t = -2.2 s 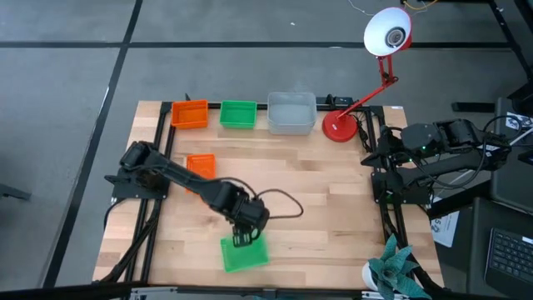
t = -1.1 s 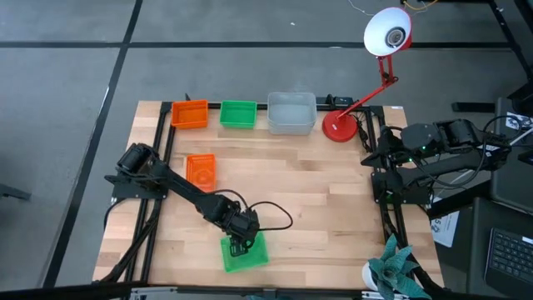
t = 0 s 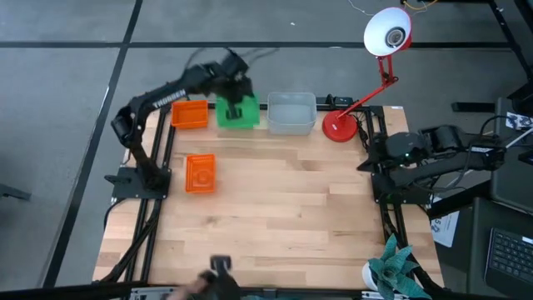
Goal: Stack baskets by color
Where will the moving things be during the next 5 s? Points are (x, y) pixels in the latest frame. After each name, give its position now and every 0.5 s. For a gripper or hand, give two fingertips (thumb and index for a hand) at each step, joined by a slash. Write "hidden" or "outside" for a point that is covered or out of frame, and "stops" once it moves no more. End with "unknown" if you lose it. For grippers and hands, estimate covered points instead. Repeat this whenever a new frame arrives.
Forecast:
operator's hand: (205, 291)/(206, 279) (208, 269)/(207, 254) (212, 262)/(210, 246) (214, 262)/(212, 246) (215, 264)/(213, 246) (216, 267)/(214, 248) (217, 285)/(215, 270) (215, 296)/(216, 284) outside outside outside
robot's left gripper: (245, 99)/(245, 99) (241, 99)/(241, 99) (243, 99)/(243, 99) (244, 104)/(244, 104) (244, 105)/(244, 106) (245, 102)/(245, 106) (246, 108)/(246, 112) (243, 134)/(243, 138) (245, 127)/(245, 131) (237, 136)/(236, 140) (211, 147)/(212, 151)
robot's right gripper: (358, 170)/(358, 170) (348, 152)/(348, 151) (348, 154)/(348, 154) stops

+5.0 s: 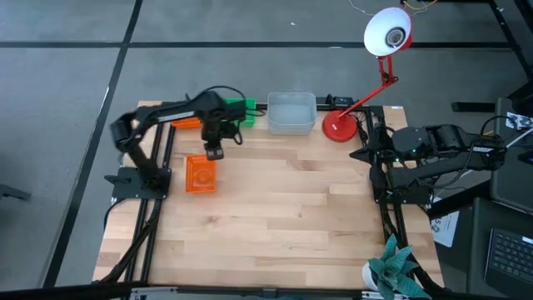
orange basket: (200, 173) (207, 172) (213, 171) (219, 161) (217, 159) (217, 158) (216, 157) (212, 156) (200, 123) (191, 106) (189, 106)
operator's hand: outside outside outside outside outside outside outside outside (173, 289)/(167, 276) (161, 266)/(156, 252) (161, 258)/(156, 244)
robot's left gripper: (211, 147)/(212, 151) (201, 164)/(203, 167) (213, 174)/(214, 176) (208, 154)/(208, 155) (224, 148)/(225, 149) (228, 147)/(227, 153) (232, 148)/(231, 153) (228, 148)/(228, 150) (216, 113)/(216, 113) (197, 87)/(197, 87) (196, 93)/(196, 93)

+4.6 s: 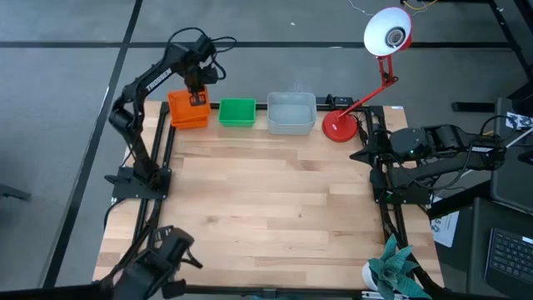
orange basket: (189, 104) (189, 107) (189, 110) stops
operator's hand: (158, 261)/(153, 247) (162, 257)/(156, 243) (164, 254)/(158, 240) (162, 261)/(155, 247) (162, 281)/(153, 271) outside outside outside outside outside outside
robot's left gripper: (199, 90)/(199, 90) (197, 94)/(197, 94) (199, 99)/(200, 99) (194, 95)/(194, 99) (193, 110)/(194, 113) (202, 131)/(203, 132) (192, 127)/(192, 127) (189, 125)/(189, 125) (194, 134)/(194, 134) (218, 162)/(218, 162) (217, 172)/(217, 172)
robot's right gripper: (350, 158)/(350, 158) (350, 158)/(350, 158) (350, 158)/(350, 158) (350, 158)/(350, 158) (350, 158)/(350, 158) (351, 159)/(351, 158) (351, 159)/(351, 158) (351, 159)/(351, 158) (342, 162)/(342, 162) (327, 188)/(327, 188) (339, 195)/(339, 194)

